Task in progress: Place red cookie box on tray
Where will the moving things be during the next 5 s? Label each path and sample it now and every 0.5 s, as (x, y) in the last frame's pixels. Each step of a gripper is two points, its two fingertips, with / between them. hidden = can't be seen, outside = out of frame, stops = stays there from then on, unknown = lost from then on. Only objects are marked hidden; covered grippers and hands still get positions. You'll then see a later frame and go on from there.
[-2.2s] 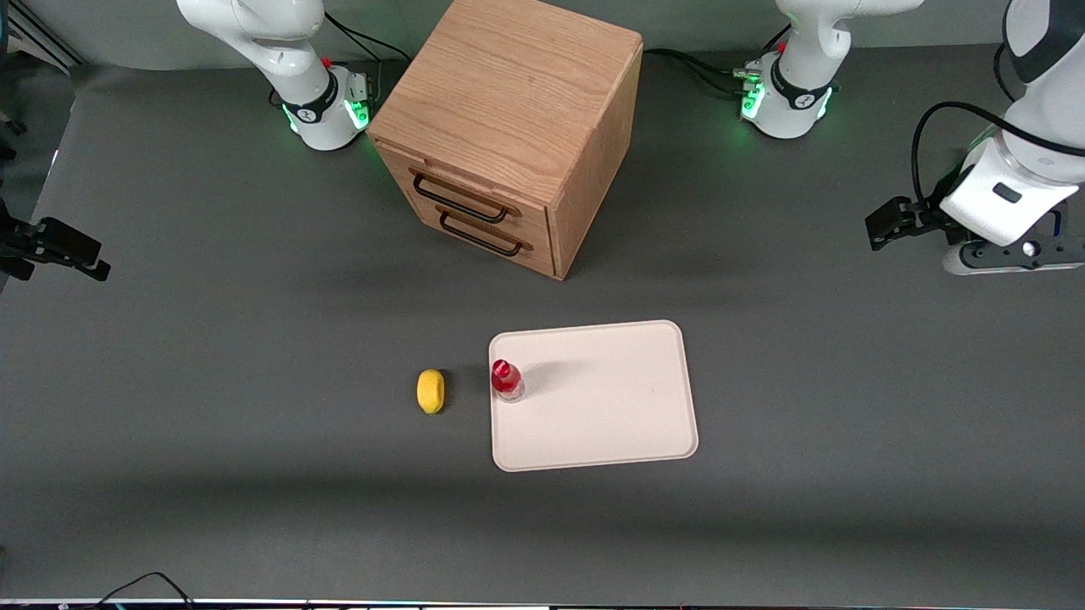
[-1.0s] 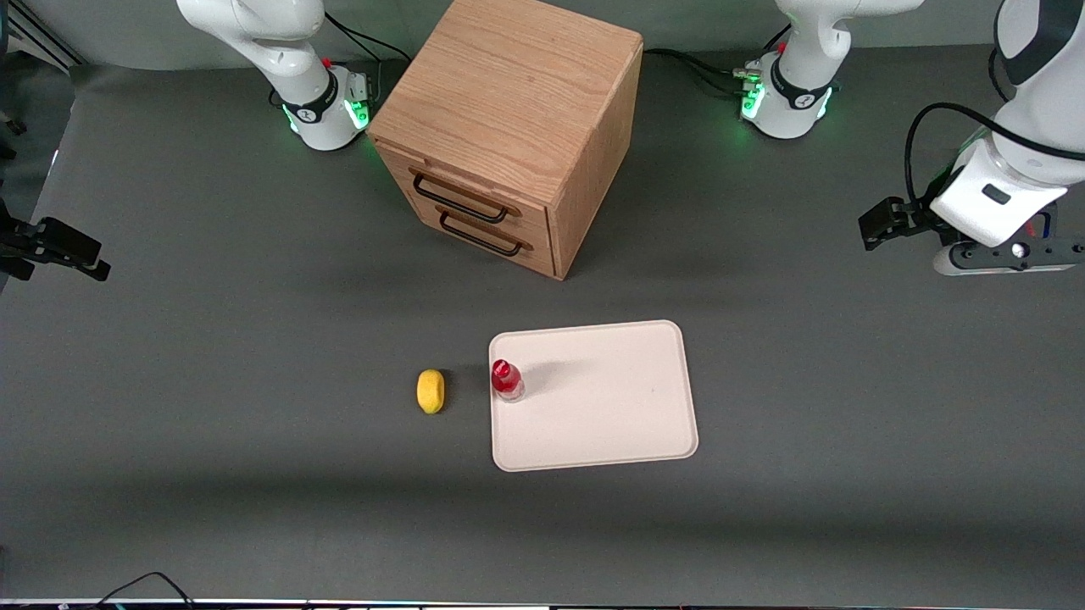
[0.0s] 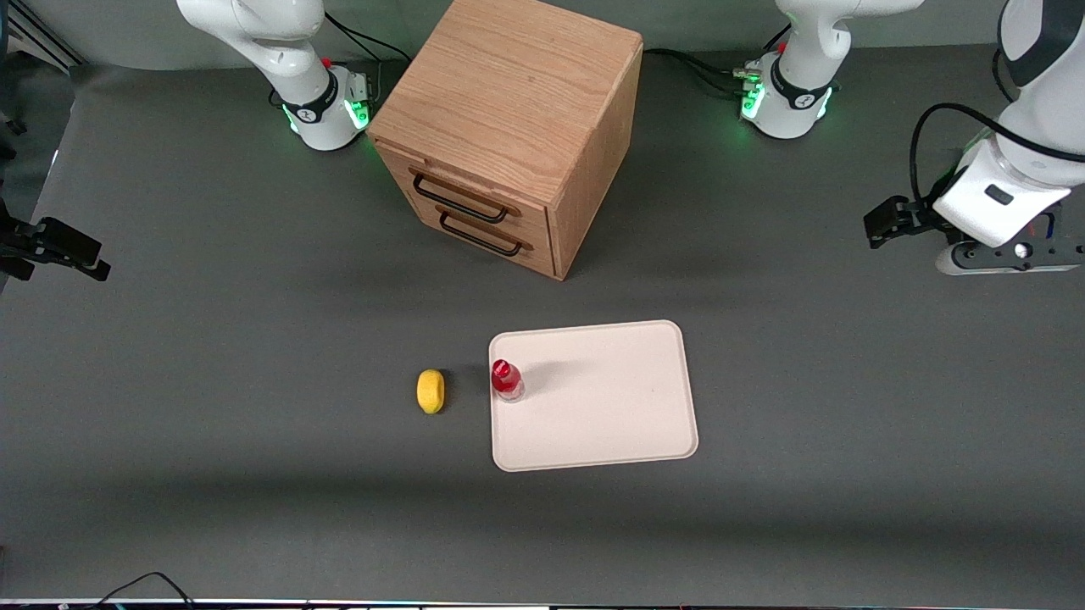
gripper: (874, 242)/(945, 238) (998, 228)/(1076, 232) outside outside (1070, 167)/outside (1027, 175)/(1077, 172) (1008, 182)/(1054, 177) (994, 189)/(1039, 183) (985, 189)/(1016, 185) (992, 188)/(997, 188) (1035, 195)/(1039, 195)

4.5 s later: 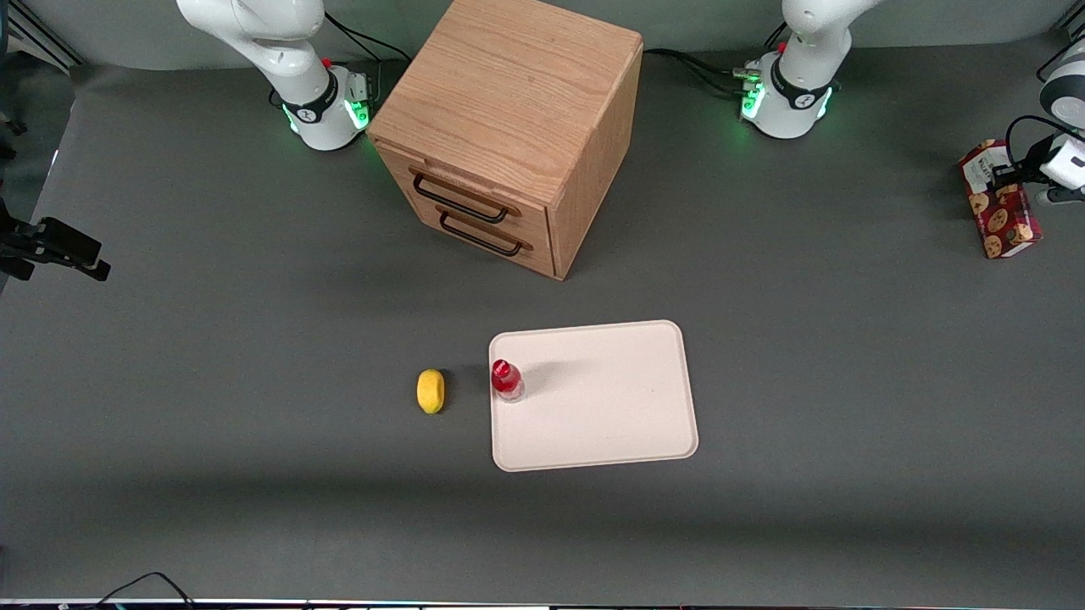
red cookie box: (1000, 200) hidden hidden hidden (1019, 268) (872, 295) (761, 331) (687, 353) (658, 364) (660, 373) (662, 376)
gripper: (992, 188)/(997, 188) (1033, 195)/(1037, 195) outside outside (1044, 229)/(1050, 229) (868, 276)/(873, 276) (729, 310)/(733, 309) (672, 339)/(676, 338) (647, 347)/(651, 346) (657, 360)/(660, 359) (650, 368)/(670, 363)

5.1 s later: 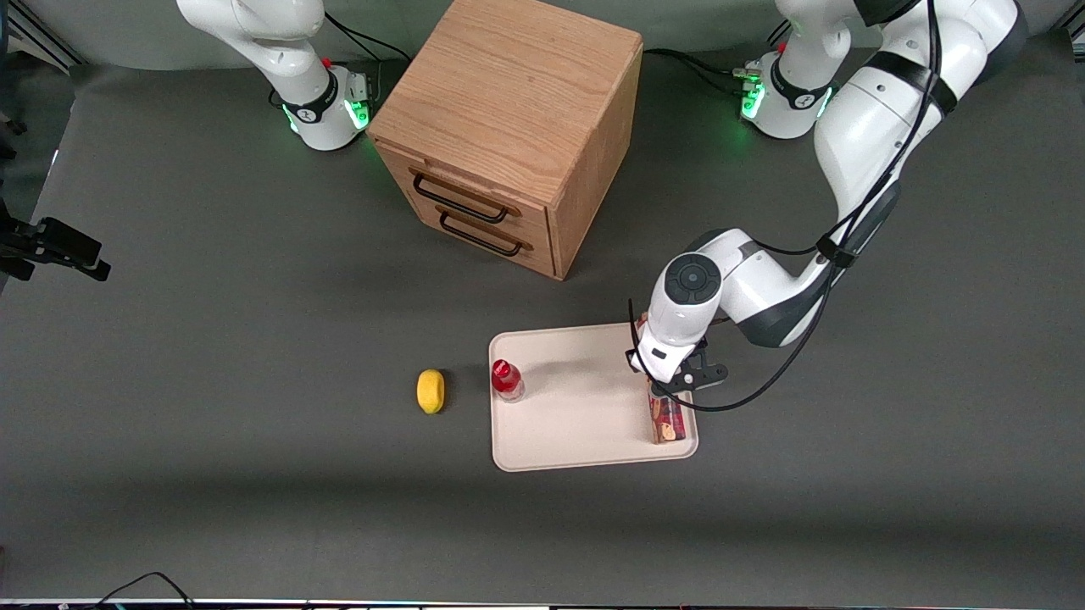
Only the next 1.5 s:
gripper: (647, 370)/(673, 363) (640, 382)/(686, 372) (664, 359)/(718, 353) (754, 259)/(822, 254)

